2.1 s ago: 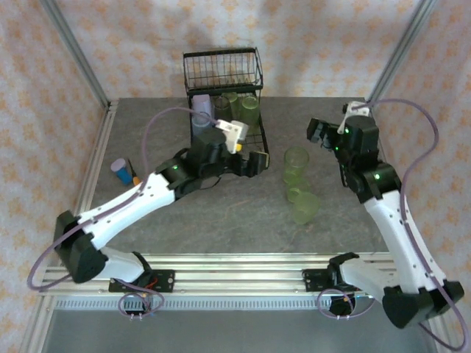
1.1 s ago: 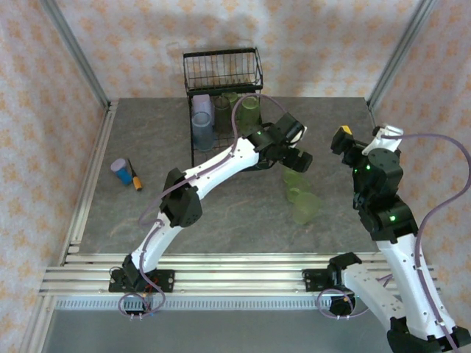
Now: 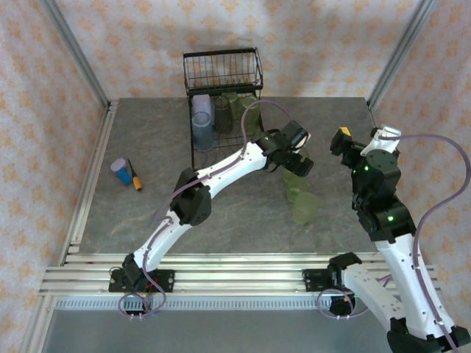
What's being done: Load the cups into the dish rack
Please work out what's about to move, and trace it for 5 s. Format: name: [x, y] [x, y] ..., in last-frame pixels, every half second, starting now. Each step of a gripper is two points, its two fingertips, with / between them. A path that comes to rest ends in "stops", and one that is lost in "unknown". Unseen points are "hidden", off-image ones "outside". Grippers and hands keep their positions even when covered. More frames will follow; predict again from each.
tall clear green cup: [295, 166] [295, 166] [296, 144] [257, 128] [238, 120] [229, 107] [234, 111] [239, 120] [239, 132] [233, 136] [227, 133]
robot's left gripper: [283, 154]/[304, 166] [287, 155]/[304, 167] [290, 137]/[307, 150] [244, 113]/[266, 124] [224, 116]/[247, 126] [214, 105]/[238, 114] [223, 105]/[246, 115] [213, 118]/[240, 131] [166, 151]/[196, 154] [143, 165]/[174, 162] [144, 167]/[175, 164]
robot's right gripper: [347, 130]/[380, 141] [346, 129]/[379, 140] [341, 129]/[373, 140] [304, 115]/[324, 126] [278, 94]/[274, 113] [253, 84]/[245, 106] [246, 88]/[240, 104] [245, 92]/[242, 105] [236, 118]/[251, 119] [224, 130]/[240, 126] [217, 123]/[233, 118]

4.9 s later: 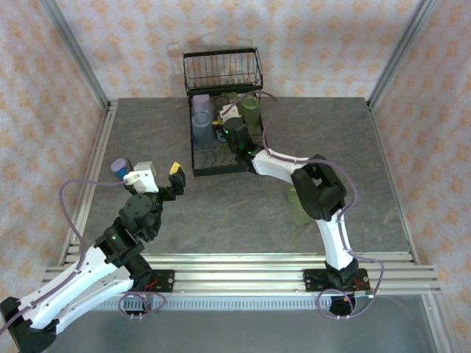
robot's left gripper: [144, 167]/[175, 164] [145, 166]/[176, 164] [147, 166]/[179, 163] [151, 166]/[182, 164] [160, 159]/[191, 160] [204, 148]/[232, 161] [262, 167]/[283, 190] [303, 191]/[319, 216] [310, 189]/[328, 212] [305, 190]/[323, 212] [304, 190]/[323, 212]
robot's right gripper: [218, 122]/[233, 118] [216, 122]/[231, 117] [214, 119]/[234, 115] [216, 119]/[238, 114] [227, 94]/[256, 92] [285, 94]/[314, 99] [323, 117]/[353, 127] [354, 125]/[381, 142] [362, 128]/[389, 147] stops

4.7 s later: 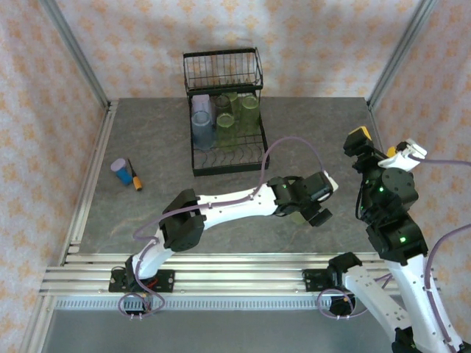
frosted pale green cup: [305, 208] [305, 208] [304, 208] [304, 207] [302, 204] [293, 186] [284, 167] [241, 139] [214, 117] [216, 111] [220, 118]
robot's left gripper: [305, 191]/[323, 212] [305, 190]/[323, 212] [302, 182]/[322, 203] [299, 186]/[319, 207] [295, 191]/[315, 212] [294, 197]/[310, 215] [294, 190]/[309, 206] [223, 138]/[242, 143] [197, 113]/[214, 118] [204, 109]/[219, 115] [208, 111]/[225, 118]
robot's right gripper: [362, 128]/[389, 147] [362, 128]/[389, 147] [361, 128]/[388, 146] [360, 128]/[387, 146] [360, 128]/[387, 146] [360, 128]/[387, 146] [357, 128]/[384, 145] [314, 112]/[332, 125] [260, 98]/[256, 118] [234, 90]/[228, 110] [224, 100]/[222, 112]

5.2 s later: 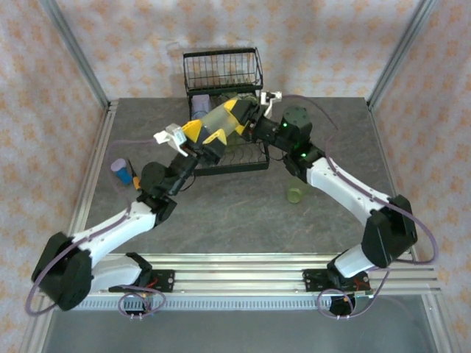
frosted pale green cup: [222, 121] [216, 134] [208, 145] [205, 149] stops
robot's left gripper: [201, 121]/[222, 130] [156, 149]/[182, 150] [153, 158]/[181, 157] [153, 158]/[180, 158] [153, 159]/[180, 158] [154, 161]/[182, 161] [170, 158]/[197, 162] [235, 163]/[260, 177] [284, 170]/[305, 187] [286, 175]/[306, 192] [286, 178]/[306, 194]
robot's right gripper: [227, 107]/[229, 117] [217, 128]/[233, 126] [200, 141]/[216, 135] [194, 144]/[210, 138] [192, 146]/[211, 139] [189, 137]/[214, 129] [237, 106]/[267, 104] [317, 110]/[348, 119] [332, 117]/[363, 128] [332, 122]/[363, 133] [332, 122]/[363, 133]

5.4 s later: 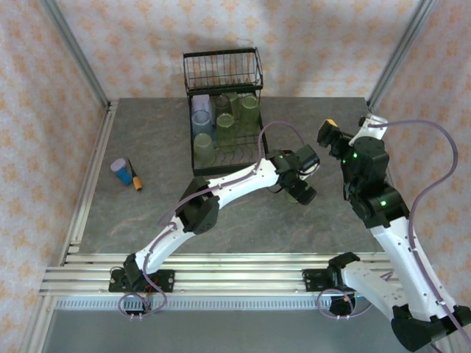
short clear green cup: [297, 190] [297, 189] [280, 165] [243, 138] [228, 126] [231, 118] [230, 121] [236, 127] [238, 134] [228, 143] [230, 150]
robot's left gripper: [286, 180]/[305, 197] [288, 183]/[302, 196] [283, 167]/[298, 180] [231, 138]/[249, 146] [210, 118]/[230, 125] [221, 114]/[240, 122] [221, 112]/[247, 123] [185, 130]/[213, 139] [147, 155]/[178, 153] [138, 169]/[170, 164] [138, 169]/[169, 164]
robot's right gripper: [332, 122]/[363, 133] [331, 123]/[363, 134] [323, 124]/[353, 133] [288, 111]/[302, 124] [261, 94]/[256, 113] [236, 96]/[229, 116] [232, 103]/[227, 116] [239, 111]/[244, 119] [233, 120]/[247, 121] [214, 136]/[229, 131] [219, 141]/[234, 137]

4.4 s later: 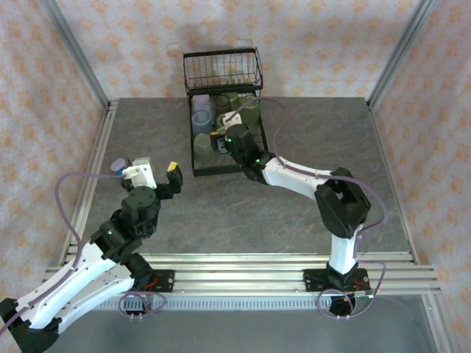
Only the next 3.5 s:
short clear green cup: [227, 141] [230, 149] [231, 155] stops
robot's left gripper: [140, 168]/[172, 164] [137, 169]/[168, 164] [139, 169]/[171, 164] [140, 169]/[171, 164] [140, 169]/[171, 164] [143, 160]/[173, 155] [125, 168]/[152, 159] [132, 163]/[159, 158]
robot's right gripper: [216, 134]/[231, 129] [218, 139]/[233, 136] [219, 145]/[235, 142] [219, 144]/[238, 143] [218, 136]/[243, 134] [277, 109]/[305, 114] [343, 153]/[368, 167] [327, 167]/[350, 176]

